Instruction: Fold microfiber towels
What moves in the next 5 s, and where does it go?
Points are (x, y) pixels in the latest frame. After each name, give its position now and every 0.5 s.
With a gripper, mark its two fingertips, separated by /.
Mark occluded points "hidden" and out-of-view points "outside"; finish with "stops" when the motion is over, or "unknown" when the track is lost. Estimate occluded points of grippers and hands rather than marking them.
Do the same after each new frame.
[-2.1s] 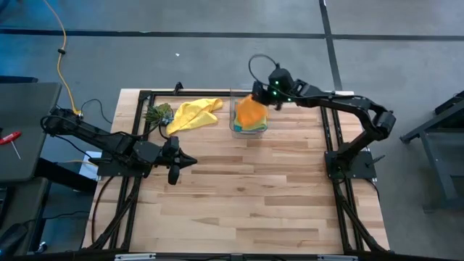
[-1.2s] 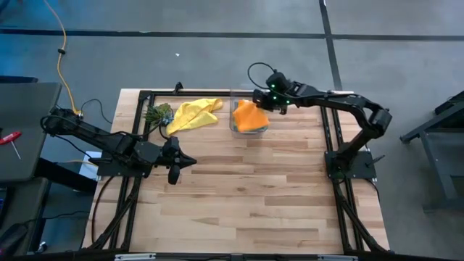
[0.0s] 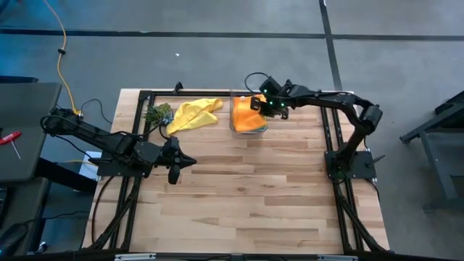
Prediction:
yellow towel: (194, 115) (194, 115) (194, 115) (194, 115) (194, 115) (194, 115) (194, 115) (194, 115) (192, 126) (190, 145) (191, 160)
robot's left gripper: (196, 162)/(196, 162) (196, 162)/(196, 162) (196, 162)/(196, 162) (198, 156)/(198, 156) (198, 137)/(200, 142) (177, 131)/(185, 139) (162, 134)/(172, 135) (160, 134)/(170, 135) (170, 138)/(170, 139) (176, 176)/(176, 176) (171, 196)/(171, 196)
robot's right gripper: (260, 114)/(260, 114) (258, 113)/(259, 113) (265, 104)/(272, 105) (273, 124)/(280, 121) (273, 137)/(274, 131) (266, 144)/(268, 138) (263, 147)/(266, 141) (263, 147)/(266, 141) (263, 145)/(266, 140) (263, 145)/(266, 141) (243, 163)/(246, 156)

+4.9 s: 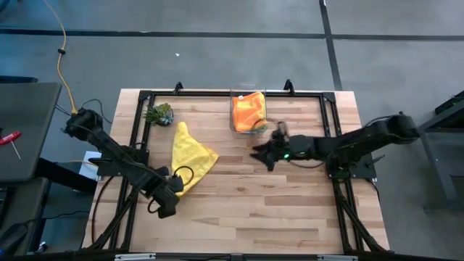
yellow towel: (191, 159) (191, 161) (191, 164) (191, 164) (191, 164) (191, 164) (191, 164) (191, 164) (191, 164) (192, 165) (197, 167)
robot's left gripper: (171, 196)/(171, 196) (178, 200)/(178, 200) (179, 201)/(179, 204) (177, 175)/(179, 186) (201, 148)/(207, 156) (209, 153)/(214, 157) (207, 152)/(211, 155) (208, 154)/(212, 157) (209, 154)/(210, 156) (208, 150)/(208, 150) (202, 161)/(202, 161)
robot's right gripper: (251, 153)/(253, 148) (228, 172)/(230, 162) (221, 162)/(224, 153) (251, 173)/(254, 164) (264, 169)/(269, 163) (265, 167)/(270, 161) (266, 167)/(271, 161) (266, 167)/(271, 161) (266, 167)/(271, 161) (265, 167)/(270, 161) (258, 159)/(263, 154)

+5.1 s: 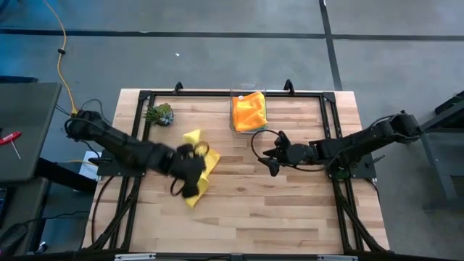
yellow towel: (198, 167) (196, 178) (192, 178) (190, 179) stops
robot's left gripper: (201, 171)/(201, 171) (179, 216)/(179, 216) (165, 195)/(165, 195) (156, 169)/(156, 169) (160, 176)/(160, 176) stops
robot's right gripper: (258, 160)/(263, 154) (249, 166)/(253, 160) (219, 175)/(222, 167) (215, 154)/(220, 149) (206, 162)/(211, 156) (204, 177)/(205, 170) (193, 162)/(194, 156) (207, 163)/(208, 156) (208, 164)/(208, 155) (206, 172)/(206, 164) (207, 179)/(206, 171)

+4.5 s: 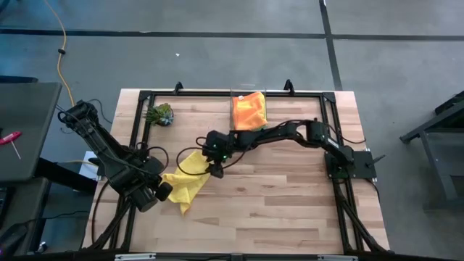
yellow towel: (189, 180) (189, 182) (190, 183) (191, 182) (192, 169) stops
robot's right gripper: (206, 172)/(206, 164) (207, 179)/(206, 171) (207, 189)/(207, 181) (193, 177)/(193, 174) (186, 135)/(190, 136) (194, 138)/(200, 139) (191, 132)/(197, 134) (202, 149)/(209, 149) (202, 152)/(206, 146) (203, 155)/(203, 146) (200, 150)/(201, 141)

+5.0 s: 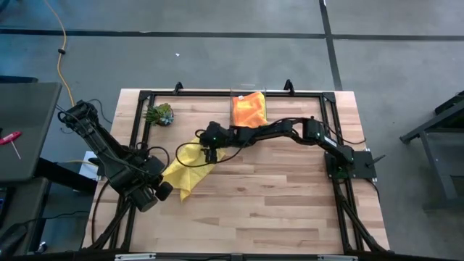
yellow towel: (192, 166) (195, 165) (197, 164) (201, 165) (211, 173) (221, 180) (230, 187) (235, 190) stops
robot's left gripper: (162, 177)/(162, 177) (163, 176)/(163, 176) (159, 168)/(159, 168) (164, 142)/(164, 142) (175, 125)/(175, 125) (187, 175)/(187, 175) (191, 209)/(191, 209) (197, 205)/(197, 205) (201, 200)/(201, 200) (210, 180)/(210, 180) (211, 180)/(211, 180)
robot's right gripper: (200, 150)/(201, 141) (202, 150)/(203, 145) (202, 150)/(202, 149) (233, 155)/(233, 155) (252, 151)/(252, 151) (255, 189)/(255, 189) (264, 216)/(264, 216) (267, 222)/(267, 222) (261, 214)/(264, 213) (264, 207)/(268, 203) (263, 225)/(263, 214)

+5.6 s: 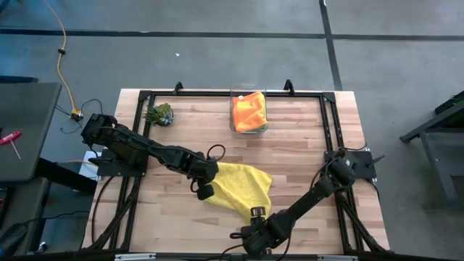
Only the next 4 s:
yellow towel: (239, 191) (239, 191) (239, 191) (238, 194) (236, 203) (241, 199) stops
robot's left gripper: (210, 181)/(210, 181) (210, 181)/(210, 181) (210, 181)/(210, 181) (204, 189)/(204, 189) (193, 211)/(193, 211) (205, 199)/(205, 199) (217, 176)/(217, 176) stops
robot's right gripper: (254, 239)/(253, 229) (256, 235)/(256, 229) (256, 233)/(256, 230) (257, 237)/(257, 237) (262, 252)/(262, 252) (267, 229)/(267, 229) (276, 211)/(276, 211) (278, 204)/(278, 204) (281, 198)/(281, 198)

